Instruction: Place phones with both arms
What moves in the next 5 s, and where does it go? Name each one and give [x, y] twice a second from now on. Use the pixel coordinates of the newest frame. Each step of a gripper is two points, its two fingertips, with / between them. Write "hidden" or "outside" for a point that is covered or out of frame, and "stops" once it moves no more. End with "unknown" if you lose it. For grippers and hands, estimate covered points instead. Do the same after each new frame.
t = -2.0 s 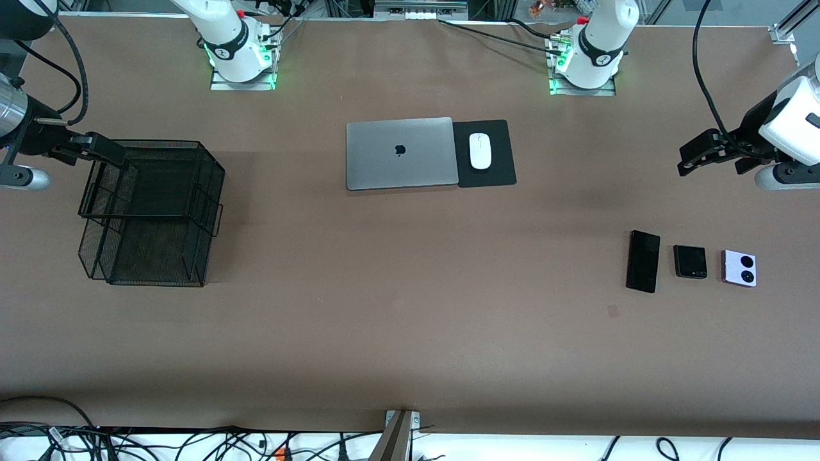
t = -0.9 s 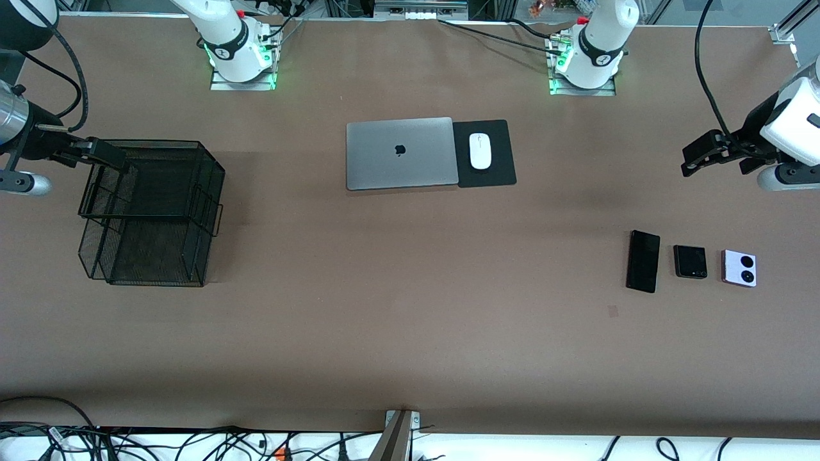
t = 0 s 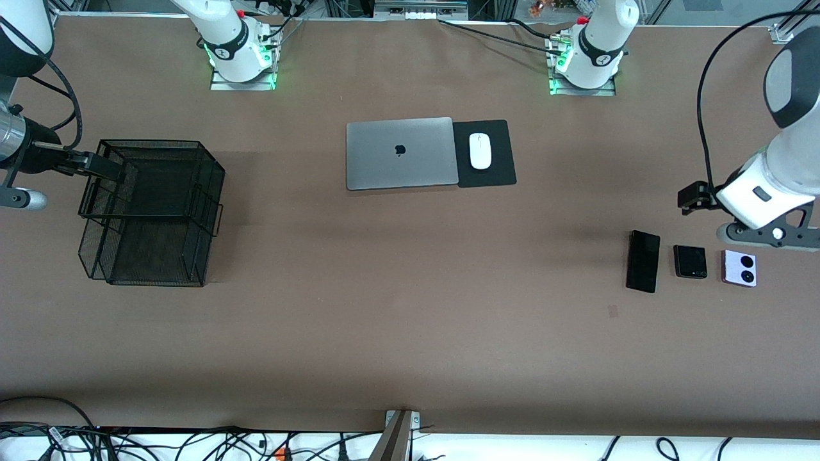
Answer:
robot's left gripper: [686, 209]/[740, 213] [691, 239]/[738, 252] [668, 265]/[707, 283] [649, 271]/[684, 284] [643, 264]/[677, 271] [625, 261]/[658, 264] [625, 261]/[658, 264] [630, 260]/[664, 264] [622, 259]/[655, 265] stops

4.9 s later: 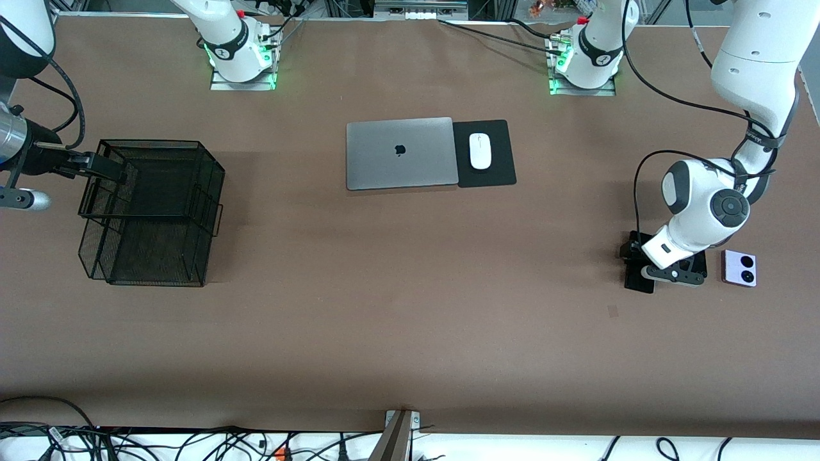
long black smartphone: [641, 262] [651, 273] [602, 272] [527, 264] [455, 257] [422, 258] [401, 260] [390, 262] stops
robot's left gripper: [626, 261]/[654, 266] [635, 271]/[664, 276] [587, 274]/[615, 273] [505, 262]/[533, 261] [438, 253]/[465, 252] [398, 259]/[425, 256] [379, 261]/[406, 256] [373, 264]/[402, 258] [379, 263]/[412, 255] [421, 267]/[457, 264] [489, 268]/[527, 271]
robot's right gripper: [77, 175]/[123, 180] [77, 175]/[123, 180] [77, 175]/[123, 180] [77, 174]/[123, 180] [76, 174]/[123, 179] [75, 174]/[122, 179] [75, 174]/[122, 179] [75, 174]/[122, 179] [75, 175]/[122, 179] [85, 173]/[132, 175] [176, 193]/[222, 186]

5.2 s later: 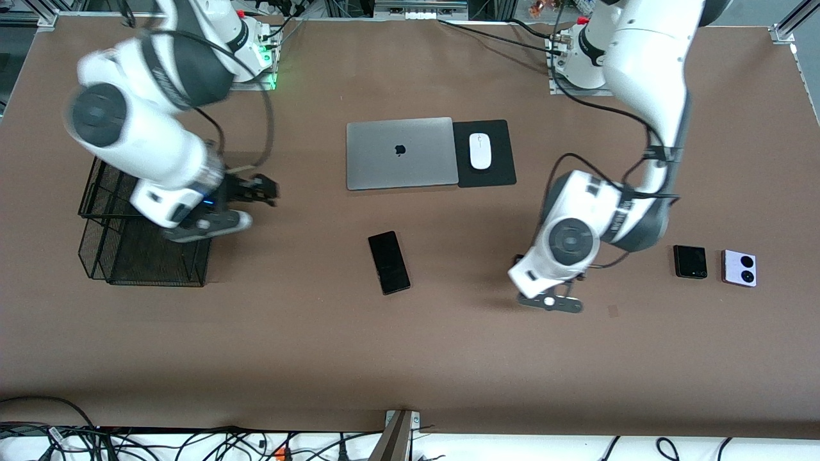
long black smartphone: [389, 262] [389, 262] [389, 262] [389, 262] [389, 262] [389, 262] [389, 262] [387, 264] [351, 273] [261, 267] [184, 232]
robot's left gripper: [524, 269]/[563, 274] [581, 267]/[619, 278] [631, 269]/[668, 284] [668, 267]/[705, 282] [678, 264]/[714, 273] [687, 263]/[722, 268] [680, 263]/[714, 265] [676, 264]/[710, 266] stops
robot's right gripper: [227, 211]/[270, 203] [325, 226]/[362, 214] [359, 253]/[392, 238] [368, 261]/[399, 247] [369, 259]/[401, 248] [374, 258]/[405, 247] [373, 260]/[403, 249] [374, 260]/[399, 251] [333, 264]/[364, 259] [237, 252]/[273, 251] [116, 215]/[153, 216]

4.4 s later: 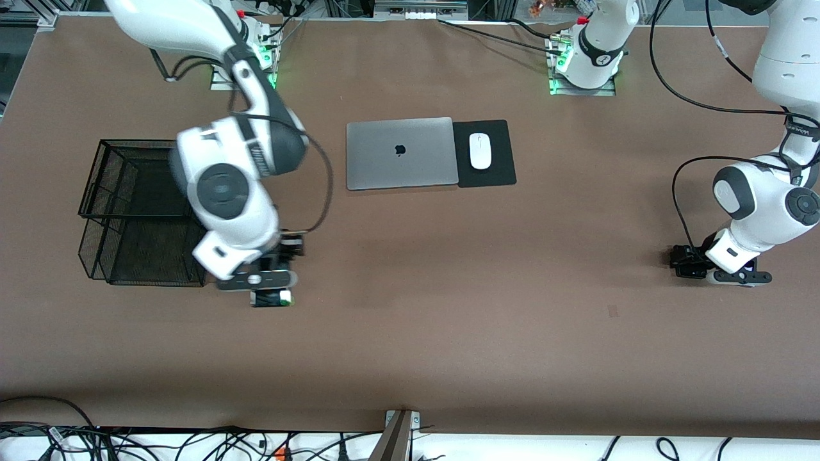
long black smartphone: [270, 271] [194, 236] [119, 202] [114, 181] [114, 171] [116, 169] [117, 175] [120, 180] stops
black folded flip phone: [691, 261] [691, 261] [691, 261] [689, 268] [677, 277] [648, 284] [575, 278] [513, 269] [453, 259] [418, 256] [398, 250]
robot's left gripper: [674, 265]/[707, 266] [677, 265]/[706, 265] [678, 266]/[705, 266] [676, 269]/[703, 269] [675, 281]/[704, 282] [638, 288]/[668, 289] [560, 283]/[590, 284] [499, 270]/[527, 267] [440, 260]/[468, 255] [412, 265]/[439, 259] [378, 249]/[407, 245]
robot's right gripper: [249, 257]/[285, 255] [127, 220]/[164, 220] [105, 191]/[140, 193] [97, 169]/[132, 171] [101, 155]/[133, 158] [101, 159]/[133, 162] [104, 165]/[136, 169] [106, 169]/[138, 173] [109, 172]/[142, 176] [93, 178]/[133, 183] [111, 194]/[154, 196]

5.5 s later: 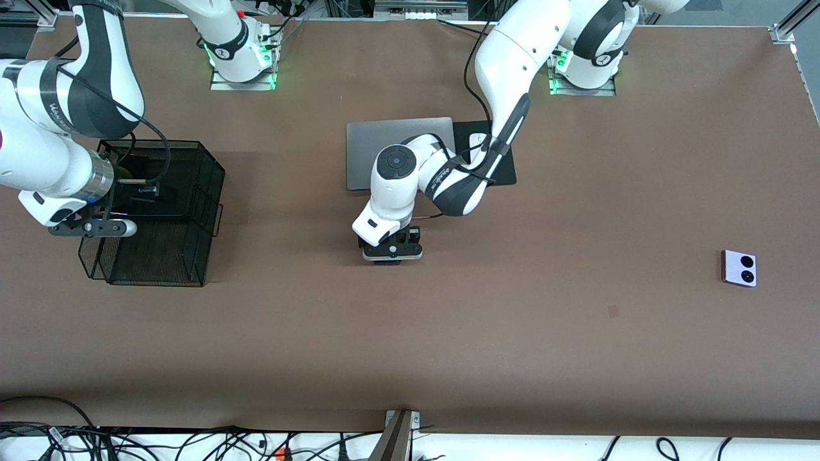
robot's left gripper: [372, 251]/[400, 250] [373, 259]/[401, 258] [371, 261]/[405, 258] [378, 265]/[413, 261] [422, 257]/[459, 257] [500, 257]/[539, 262] [592, 251]/[632, 262] [688, 261]/[729, 278] [727, 259]/[767, 279] [744, 258]/[783, 272] [726, 267]/[762, 276]
robot's right gripper: [132, 201]/[174, 202] [132, 200]/[174, 200] [142, 200]/[182, 201] [147, 200]/[187, 200] [164, 198]/[205, 199] [248, 205]/[290, 207] [333, 244]/[371, 247] [367, 257]/[402, 258] stops

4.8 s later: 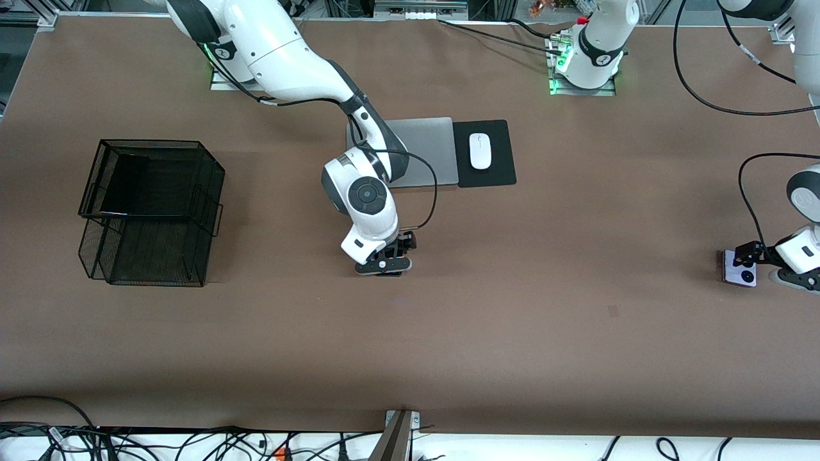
black folded flip phone: [388, 260] [380, 261] [373, 263] [362, 263] [287, 236] [211, 209] [156, 189] stops
lavender folded flip phone: [739, 268] [739, 268] [739, 268] [739, 268] [739, 268] [739, 269] [739, 269] [738, 268] [738, 268] [733, 273] [721, 286]
robot's left gripper: [737, 264]/[775, 275] [720, 270]/[755, 278] [730, 276]/[768, 284] [731, 272]/[766, 278] [733, 275]/[769, 281] [727, 275]/[762, 281] [725, 275]/[760, 280] [720, 274]/[755, 280] [721, 275]/[752, 280] [714, 282]/[744, 285] [700, 297]/[731, 299]
robot's right gripper: [371, 253]/[403, 250] [372, 256]/[405, 254] [375, 256]/[402, 255] [351, 259]/[380, 260] [255, 227]/[290, 230] [176, 191]/[211, 194] [143, 177]/[175, 180] [138, 173]/[169, 177] [142, 176]/[172, 180] stops

